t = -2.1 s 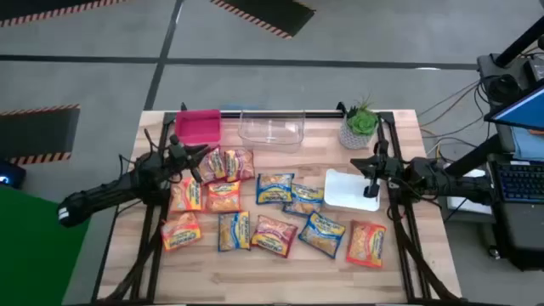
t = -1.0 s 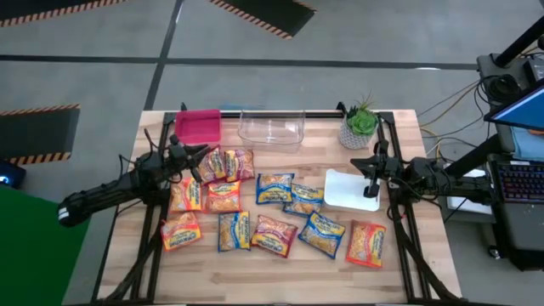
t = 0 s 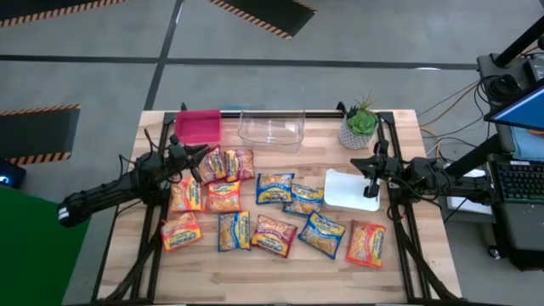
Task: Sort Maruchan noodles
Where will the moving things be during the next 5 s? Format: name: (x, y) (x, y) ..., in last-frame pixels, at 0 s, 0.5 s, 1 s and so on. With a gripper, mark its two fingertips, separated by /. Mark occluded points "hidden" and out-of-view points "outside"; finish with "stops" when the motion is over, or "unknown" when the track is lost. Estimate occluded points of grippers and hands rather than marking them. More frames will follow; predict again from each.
robot's left gripper: (208, 146)/(210, 148) (204, 139)/(204, 139) (203, 141)/(202, 142) (243, 165)/(243, 167) (255, 186)/(255, 189) (261, 199)/(261, 201) (260, 207)/(259, 209) (252, 202)/(251, 205) (258, 215)/(257, 218) (255, 240)/(254, 242) (262, 251)/(262, 253)
robot's right gripper: (346, 163)/(346, 163) (347, 167)/(347, 167) (343, 161)/(343, 161) (336, 161)/(336, 161) (318, 162)/(318, 162) (298, 178)/(298, 178) (297, 194)/(297, 194) (298, 204)/(298, 204) (296, 232)/(300, 225) (295, 243)/(299, 233) (287, 234)/(292, 225)

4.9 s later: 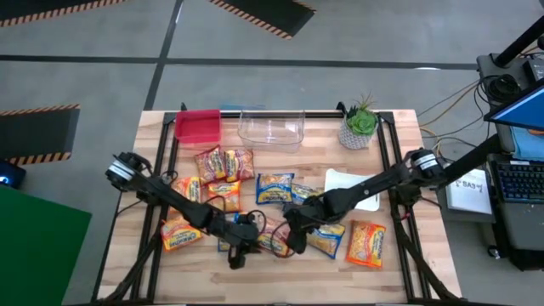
robot's left gripper: (261, 250)/(260, 253) (263, 250)/(262, 252) (263, 245)/(262, 247) (258, 235)/(258, 237) stops
robot's right gripper: (289, 238)/(293, 229) (287, 233)/(292, 225) (293, 247)/(299, 240) (297, 254)/(305, 249) (290, 251)/(299, 246) (288, 247)/(297, 242) (284, 247)/(293, 243) (276, 238)/(284, 234) (272, 228)/(280, 224) (269, 227)/(276, 222) (269, 230)/(272, 227)

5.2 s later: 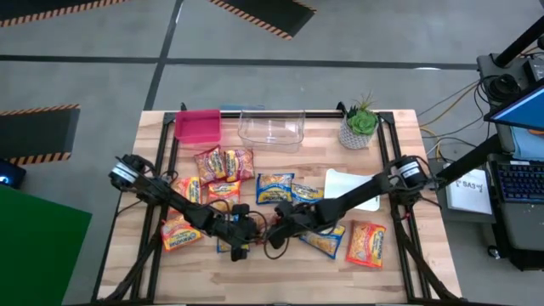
maroon noodle packet: (274, 231) (282, 225) (304, 212) (334, 200) (366, 189) (361, 189) (359, 190) (360, 190) (362, 190) stops
robot's left gripper: (257, 234)/(257, 236) (257, 233)/(256, 235) (260, 221)/(260, 224) (263, 204)/(263, 207) stops
robot's right gripper: (272, 228)/(272, 227) (284, 222)/(284, 222) (307, 208)/(307, 208) (347, 191)/(347, 191) (371, 183)/(372, 183) (367, 184)/(367, 184) (366, 187)/(366, 187) (364, 191)/(365, 189) (363, 192)/(368, 189) (364, 177)/(368, 175) (365, 175)/(365, 175)

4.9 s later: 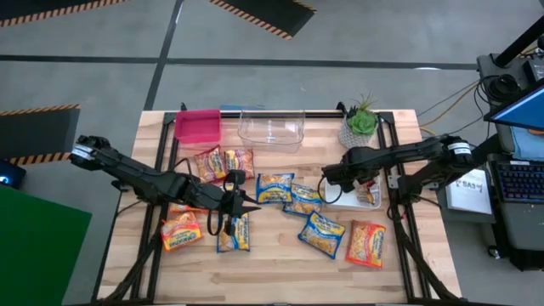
robot's left gripper: (261, 204)/(261, 206) (261, 203)/(261, 206) (264, 206)/(263, 208) (265, 199)/(266, 202) (254, 183)/(256, 193) (252, 178)/(253, 188) (268, 184)/(269, 196) (275, 189)/(276, 203) (275, 189)/(275, 202) (275, 191)/(275, 200) (274, 194)/(274, 194)
robot's right gripper: (367, 174)/(367, 174) (356, 171)/(356, 171) (318, 163)/(318, 163) (322, 160)/(322, 160) (326, 160)/(326, 160) stops

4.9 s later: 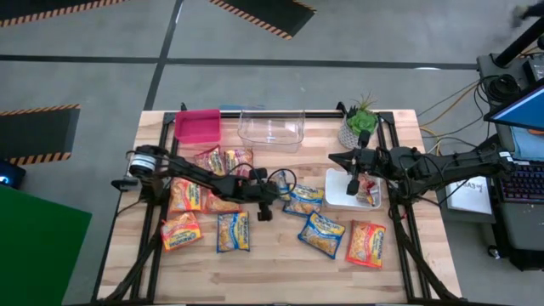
blue noodle packet: (275, 187) (255, 150) (218, 114) (209, 113) (211, 114) (211, 116) (212, 117) stops
robot's left gripper: (275, 194)/(275, 195) (264, 157)/(264, 157) (219, 111)/(219, 111) (210, 108)/(210, 108) (212, 109)/(212, 109) (212, 113)/(212, 113) (213, 114)/(213, 114) (212, 118)/(212, 118) (209, 116)/(214, 116) (211, 108)/(217, 108) (207, 109)/(213, 110)

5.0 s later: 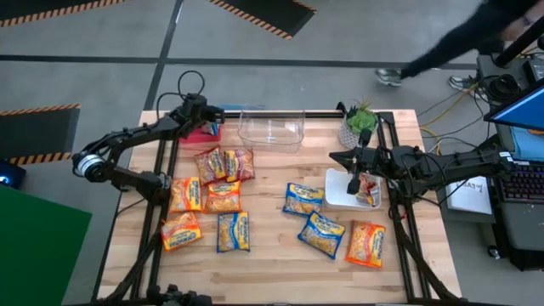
robot's left gripper: (207, 109)/(213, 110) (220, 115)/(224, 117) (214, 115)/(217, 116) (236, 128)/(238, 131) (246, 181)/(247, 185) (247, 190)/(248, 194) (259, 188)/(259, 192) (270, 185)/(270, 190) (260, 188)/(260, 192) (232, 203)/(232, 208) (224, 193)/(225, 197)
robot's right gripper: (329, 154)/(329, 154) (329, 154)/(329, 154) (329, 154)/(329, 154) (328, 156)/(328, 156) (319, 165)/(319, 165) (318, 162)/(318, 162) (319, 170)/(319, 170) (306, 190)/(306, 190) (309, 197)/(309, 197) (311, 208)/(311, 208) (311, 208)/(311, 208)

